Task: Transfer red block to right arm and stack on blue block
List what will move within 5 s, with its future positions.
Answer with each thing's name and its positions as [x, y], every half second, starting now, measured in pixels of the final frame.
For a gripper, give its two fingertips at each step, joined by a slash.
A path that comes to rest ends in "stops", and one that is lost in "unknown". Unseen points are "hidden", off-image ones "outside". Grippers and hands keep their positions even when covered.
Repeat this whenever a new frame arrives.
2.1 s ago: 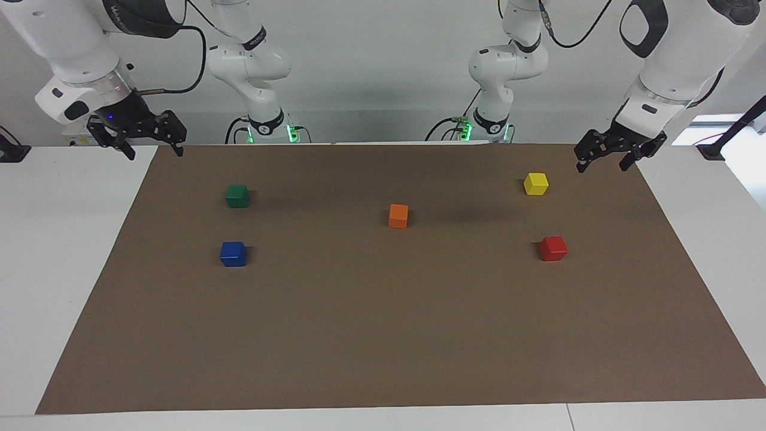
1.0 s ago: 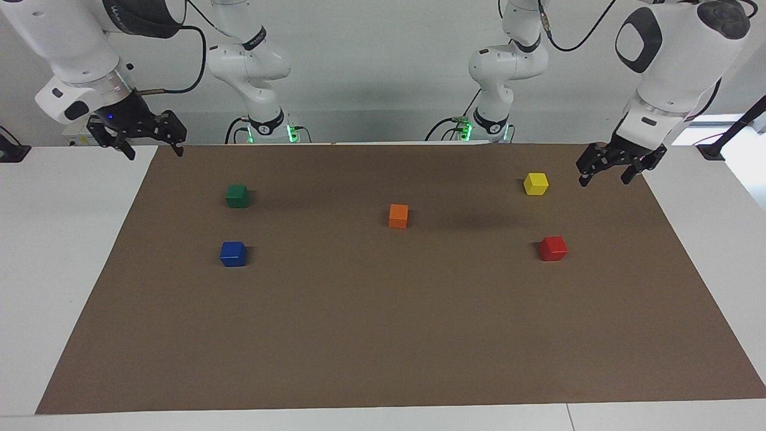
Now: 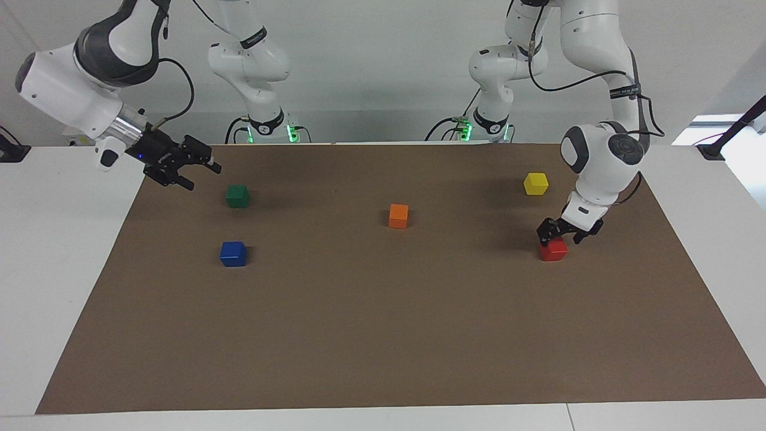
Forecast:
red block: [553, 248] [553, 248] [554, 248] [554, 248] [545, 235] [531, 197] [453, 157] [414, 147] [406, 151] [401, 150] [399, 149]
robot's left gripper: [545, 244]/[575, 241] [544, 245]/[574, 242] [542, 248]/[569, 245] [543, 250]/[559, 246] [530, 228]/[544, 220] [496, 183]/[502, 171] [440, 165]/[439, 148] [411, 163]/[402, 144] [406, 170]/[398, 152] [400, 165]/[394, 148] [395, 165]/[390, 148]
robot's right gripper: [192, 186]/[218, 171] [228, 192]/[238, 169] [269, 173]/[265, 144] [294, 158]/[273, 132] [321, 150]/[292, 128] [346, 155]/[316, 133] [376, 159]/[350, 138] [391, 173]/[369, 151] [403, 160]/[381, 148] [407, 162]/[386, 153] [413, 158]/[393, 149]

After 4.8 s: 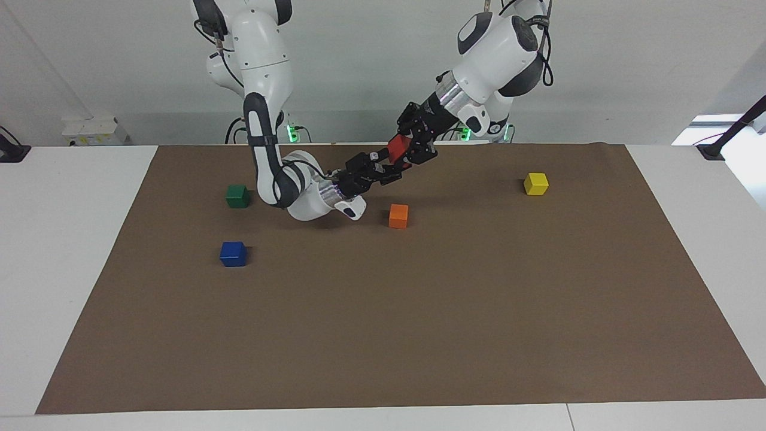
red block: [400, 148] [398, 150] [401, 152] [402, 156] [388, 166] [353, 172] [293, 174] [236, 190] [211, 216] [210, 233] [223, 247]
robot's left gripper: [395, 164]/[390, 147] [397, 166]/[391, 148] [397, 165]/[391, 148] [428, 162]/[420, 133] [508, 180]/[504, 155] [544, 174]/[561, 155] [577, 179]/[612, 166] [564, 191]/[601, 180] [550, 189]/[587, 181] [545, 175]/[582, 167] [548, 174]/[585, 169]
robot's right gripper: [410, 161]/[389, 151] [415, 154]/[402, 146] [416, 153]/[403, 146] [417, 156]/[405, 148] [404, 172]/[398, 162] [346, 178]/[350, 167] [276, 183]/[291, 173] [221, 197]/[243, 192] [202, 224]/[225, 225] [204, 243]/[225, 246] [217, 255]/[238, 257]

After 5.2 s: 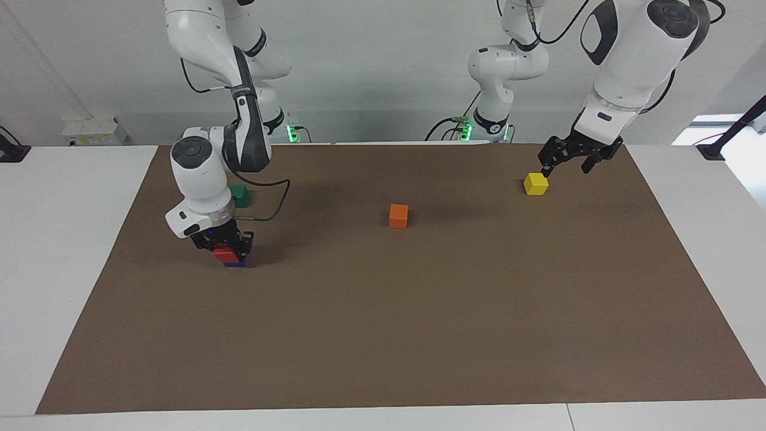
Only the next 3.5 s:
robot's right gripper: [218, 256]/[239, 258] [219, 257]/[240, 259] [215, 256]/[243, 259] [209, 253]/[244, 257] [189, 219]/[229, 220] [165, 156]/[208, 153] [153, 155]/[196, 152] [145, 161]/[190, 159]

